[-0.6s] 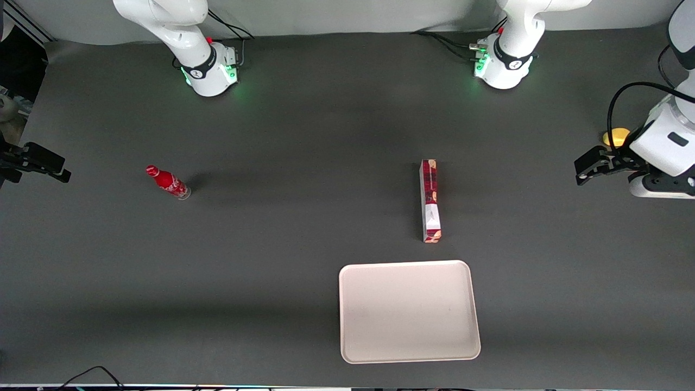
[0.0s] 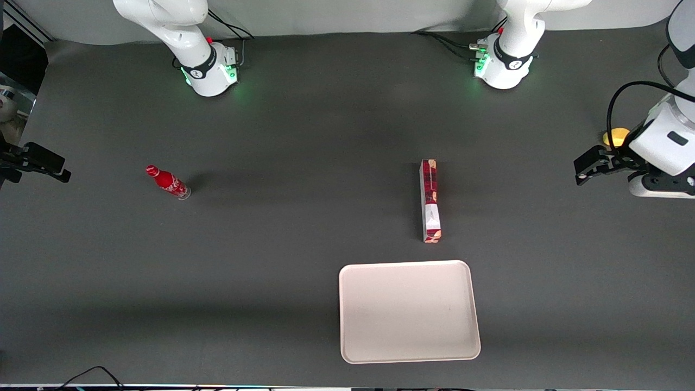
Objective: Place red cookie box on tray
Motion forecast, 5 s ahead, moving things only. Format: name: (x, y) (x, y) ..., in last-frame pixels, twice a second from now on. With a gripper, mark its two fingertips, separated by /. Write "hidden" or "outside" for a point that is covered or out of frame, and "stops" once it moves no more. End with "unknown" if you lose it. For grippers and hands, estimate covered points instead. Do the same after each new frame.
gripper: (578, 181)/(626, 183) (578, 181)/(626, 183) (576, 179)/(624, 180) (540, 169)/(584, 171) (477, 182)/(515, 183) (431, 191)/(463, 191) (420, 201)/(450, 201) (414, 202)/(443, 202) (418, 202)/(438, 203) (426, 202)/(429, 202) (428, 198)/(432, 198)

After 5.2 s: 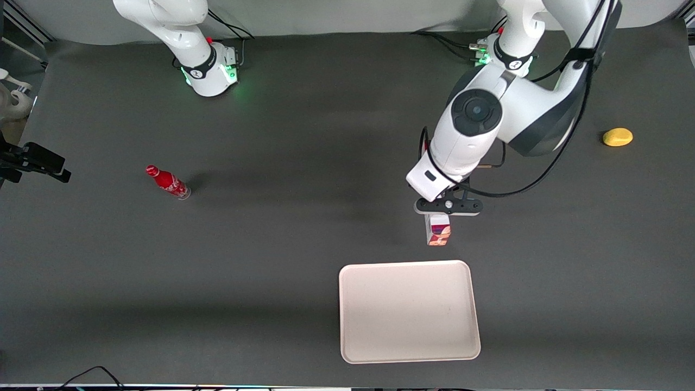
red cookie box: (437, 194) (445, 222) (457, 268) (459, 283) (461, 297) (459, 306) stops
gripper: (430, 195)/(434, 195) (436, 220)/(440, 221) (451, 270)/(455, 270) (451, 285)/(455, 285) (456, 301)/(460, 301) (454, 307)/(457, 307) (445, 308)/(469, 309) (454, 300)/(489, 303) (488, 248)/(529, 255) (547, 168)/(593, 170) (570, 158)/(617, 160)

